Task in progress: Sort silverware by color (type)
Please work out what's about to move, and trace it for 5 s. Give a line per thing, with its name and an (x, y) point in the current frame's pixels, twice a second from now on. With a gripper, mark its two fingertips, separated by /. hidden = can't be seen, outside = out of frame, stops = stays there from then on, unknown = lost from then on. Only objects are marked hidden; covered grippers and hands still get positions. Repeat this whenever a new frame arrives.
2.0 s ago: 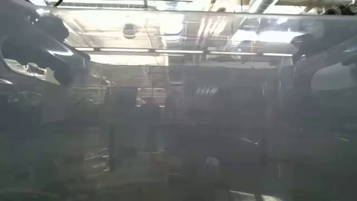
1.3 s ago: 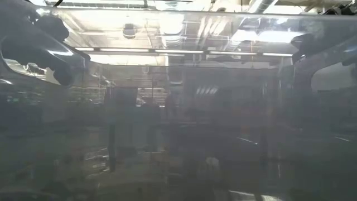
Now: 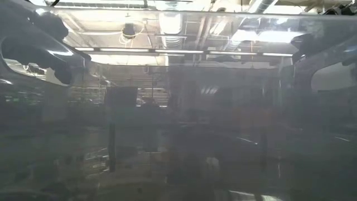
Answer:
left gripper: (90, 58)/(85, 67) (95, 57)/(90, 63) (98, 54)/(94, 59) (99, 52)/(97, 57) (99, 58)/(96, 63) (99, 60)/(95, 65) (99, 61)/(93, 68) stops
right gripper: (292, 58)/(296, 66) (292, 58)/(296, 66) (285, 52)/(288, 58) (282, 48)/(285, 54) (296, 58)/(299, 65) (285, 57)/(289, 67) (278, 71)/(284, 76) (267, 65)/(273, 70) (253, 67)/(259, 70) (219, 63)/(223, 67) (238, 87)/(247, 89)

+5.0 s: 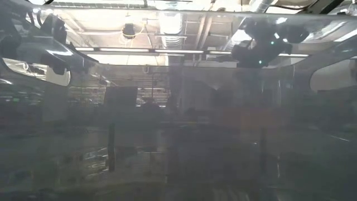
metal fork: hidden hidden hidden hidden hidden hidden hidden hidden hidden (196, 66) (170, 62)
left gripper: (98, 62)/(92, 69) (98, 62)/(92, 69) (98, 62)/(92, 69) (98, 62)/(92, 69) (99, 60)/(94, 67) (99, 60)/(94, 67) (99, 60)/(94, 67) (99, 60)/(94, 67) (101, 52)/(97, 60) (103, 40)/(103, 49) (116, 30)/(117, 40)
right gripper: (238, 87)/(247, 89) (254, 92)/(265, 94) (280, 98)/(292, 99) (279, 105)/(292, 106) (275, 111)/(288, 113) (278, 117)/(288, 118) (281, 118)/(286, 119) (277, 111)/(281, 112) (248, 92)/(251, 94) (208, 71)/(210, 74) (168, 61)/(170, 64)

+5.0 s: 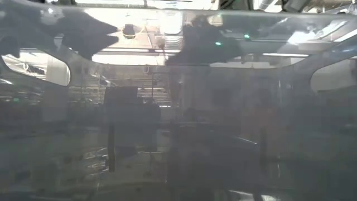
metal fork: (167, 61) (152, 57) (154, 58) hidden hidden hidden hidden hidden hidden hidden hidden
left gripper: (118, 29)/(119, 39) (146, 31)/(146, 41) (150, 36)/(149, 41) (141, 57)/(136, 62) (128, 81)/(119, 82) (128, 96)/(118, 97) (134, 103)/(123, 104) (136, 102)/(126, 104) (137, 106)/(128, 108) (148, 102)/(140, 105) (148, 92)/(141, 97)
right gripper: (166, 60)/(167, 64) (148, 50)/(149, 54) (148, 53)/(149, 57) (157, 72)/(159, 77) (154, 72)/(157, 76) (164, 79)/(167, 82) (188, 97)/(192, 99) (219, 108)/(224, 109) (247, 106)/(252, 107) (280, 106)/(285, 107) (294, 101)/(299, 102)

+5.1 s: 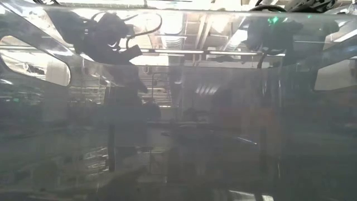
left gripper: (148, 90)/(141, 96) (145, 97)/(138, 102) (145, 99)/(137, 103) (145, 99)/(137, 103) (145, 98)/(137, 102) (146, 96)/(138, 100) (149, 90)/(142, 94) (149, 86)/(143, 90) (144, 91)/(136, 96) (140, 95)/(132, 99) (138, 98)/(130, 101)
right gripper: (296, 100)/(300, 102) (284, 92)/(288, 93) (259, 47)/(265, 47) outside outside (225, 46)/(239, 47) (211, 66)/(227, 65) (217, 77)/(232, 78) (214, 73)/(229, 73) (212, 54)/(227, 53) (235, 56)/(245, 52)

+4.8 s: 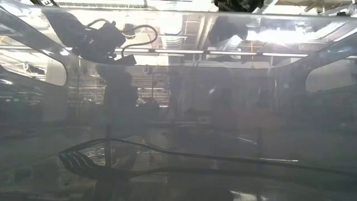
left gripper: (138, 98)/(130, 101) (139, 97)/(131, 100) (142, 94)/(134, 99) (146, 92)/(139, 97) (147, 92)/(139, 97) (146, 93)/(139, 97) (145, 95)/(138, 99) (143, 98)/(136, 101) (140, 101)/(132, 104) (143, 99)/(135, 103) (150, 92)/(143, 96)
right gripper: (211, 44)/(225, 41) (243, 60)/(251, 56) outside outside outside outside outside (248, 94)/(261, 95) (245, 97)/(258, 99) (276, 87)/(288, 89) (309, 83)/(320, 85)

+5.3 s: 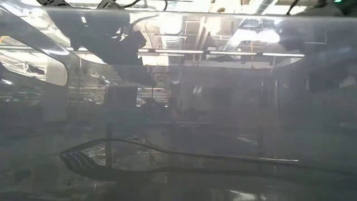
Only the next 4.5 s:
left gripper: (156, 83)/(151, 87) (106, 131)/(93, 131) (86, 140)/(70, 140) (83, 140)/(67, 140) (83, 129)/(69, 129) (93, 114)/(82, 115) (129, 102)/(120, 105) (157, 102)/(149, 106) (158, 103)/(150, 107) (166, 90)/(161, 95)
right gripper: (310, 89)/(322, 91) (255, 97)/(268, 98) (249, 99)/(261, 100) (248, 99)/(260, 100) (247, 99)/(259, 100) (247, 99)/(259, 100) (243, 101)/(254, 102) (230, 108)/(241, 111) (218, 119)/(227, 122) (208, 120)/(218, 123)

